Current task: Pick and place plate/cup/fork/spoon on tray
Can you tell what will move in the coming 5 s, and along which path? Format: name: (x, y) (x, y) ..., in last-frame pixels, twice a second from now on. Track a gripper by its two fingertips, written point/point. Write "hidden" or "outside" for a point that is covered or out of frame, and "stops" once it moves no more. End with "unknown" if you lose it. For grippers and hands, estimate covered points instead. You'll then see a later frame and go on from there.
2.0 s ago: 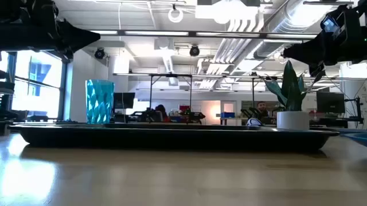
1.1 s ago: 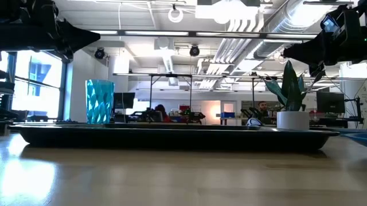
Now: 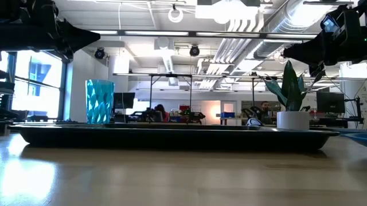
robot's left gripper: (101, 37)/(101, 37) (101, 37)/(101, 37) (101, 37)/(101, 37) (101, 37)/(101, 37) (101, 37)/(101, 37) (101, 37)/(101, 37) (107, 53)/(107, 52) (116, 66)/(116, 64) (112, 81)/(113, 79) (117, 68)/(118, 65) (136, 61)/(139, 58)
robot's right gripper: (284, 53)/(284, 53) (284, 53)/(284, 53) (284, 53)/(284, 53) (284, 53)/(284, 53) (284, 53)/(284, 53) (283, 51)/(283, 51) (283, 56)/(283, 56) (280, 61)/(281, 65) (280, 73)/(287, 79) (274, 78)/(280, 86) (273, 79)/(279, 86)

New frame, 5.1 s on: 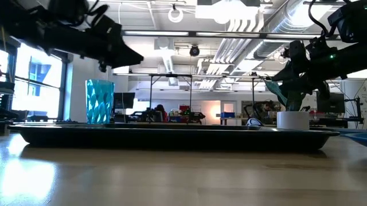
robot's left gripper: (143, 63)/(145, 60) (188, 72)/(191, 68) (228, 77)/(231, 72) (247, 48)/(251, 40) (328, 13)/outside outside outside (352, 157)/outside outside outside outside
robot's right gripper: (273, 79)/(279, 86) (270, 83)/(275, 91) (277, 98)/(283, 103) (284, 111)/(288, 114) (297, 110)/(301, 114) (288, 93)/(293, 98) (287, 88)/(291, 94) (283, 73)/(286, 79) (283, 74)/(286, 80) (288, 76)/(290, 81) outside

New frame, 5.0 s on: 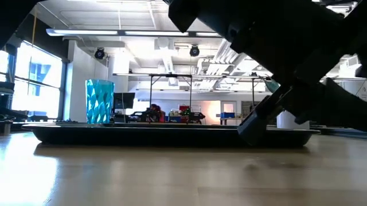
blue plate: hidden hidden hidden hidden (349, 149) (338, 152) (340, 152) (343, 152) (347, 154) (338, 140) (281, 60)
robot's left gripper: outside outside outside (355, 171)/outside (318, 163)/outside (262, 121)/(303, 104) (242, 149)/(280, 141) (266, 171)/(311, 163) (293, 187)/(298, 186) (294, 118)/(296, 117) (208, 6)/(208, 6)
robot's right gripper: outside outside outside outside/(366, 107) outside/(366, 107) outside/(365, 106) outside/(365, 105) outside/(360, 103) stops

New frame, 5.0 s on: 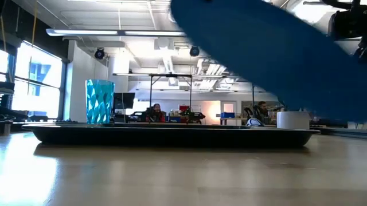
black tray: (171, 136) (171, 136) (171, 136) (171, 136) (172, 136) (174, 136) (175, 136) (200, 138) stops
blue plate: (281, 60) (193, 94) (180, 112) (179, 123) (177, 128) (177, 128) (178, 128) (191, 128) stops
robot's left gripper: (208, 6)/(208, 6) (159, 59)/(160, 59) (141, 91)/(141, 91) (137, 108)/(139, 110) (134, 99)/(137, 101) (145, 65)/(145, 64) (132, 45)/(132, 45) (136, 52)/(136, 52) (158, 80)/(158, 80) (170, 82)/(170, 82) (197, 80)/(197, 80)
robot's right gripper: (365, 103)/(358, 103) (356, 100)/(351, 101) (351, 99)/(347, 99) (348, 97)/(344, 98) (305, 89)/(309, 90) (264, 114)/(272, 111) (281, 134)/(284, 133) (293, 126)/(294, 125) (237, 85)/(240, 84) (222, 92)/(225, 92) (232, 91)/(234, 92)

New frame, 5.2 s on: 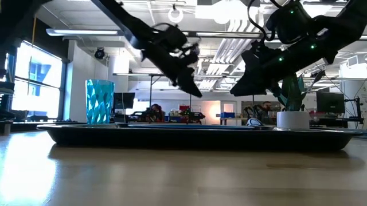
fork with orange handle: hidden hidden hidden hidden hidden hidden (203, 46) (214, 24) (219, 37) (222, 44) (223, 46)
robot's left gripper: (202, 97)/(202, 97) (199, 118)/(199, 118) (186, 121)/(186, 121) (179, 125)/(179, 125) (175, 131)/(175, 132) (185, 99)/(185, 99) (204, 49)/(204, 49) (211, 38)/(211, 38) (216, 52)/(216, 52) (217, 61)/(217, 61) (217, 66)/(217, 66)
robot's right gripper: (231, 92)/(234, 94) (234, 96)/(237, 98) (234, 98)/(236, 99) (234, 98)/(237, 100) (234, 98)/(237, 100) (231, 86)/(234, 89) (234, 49)/(237, 56) (226, 42)/(230, 52) (225, 32)/(228, 42) (226, 35)/(227, 40) (226, 38)/(226, 41)

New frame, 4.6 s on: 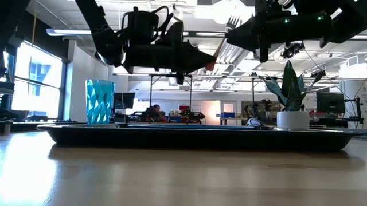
black tray: (200, 138) (200, 138) (200, 138) (200, 138) (200, 138) (201, 138) (209, 139) stops
blue plate: (191, 128) (191, 128) (191, 128) (191, 128) (191, 128) (192, 128) (198, 129) stops
fork with orange handle: (222, 44) (223, 46) (231, 61) (239, 75) (254, 88) (279, 118) (284, 122) (284, 125) (284, 128) stops
robot's left gripper: (217, 61)/(217, 61) (217, 66)/(217, 66) (216, 72)/(217, 71) (205, 90)/(207, 85) (201, 94)/(202, 89) (197, 97)/(198, 92) (194, 94)/(194, 89) (183, 67)/(182, 63) (179, 54)/(179, 54) (178, 67)/(178, 65) (101, 79)/(101, 78)
robot's right gripper: (226, 36)/(227, 40) (226, 38)/(226, 41) (226, 45)/(226, 45) (233, 73)/(233, 73) (253, 79)/(253, 79) (274, 115)/(274, 115) (276, 121)/(276, 121) (276, 121)/(276, 121) (280, 132)/(280, 132) (270, 112)/(275, 115) (251, 87)/(253, 88)

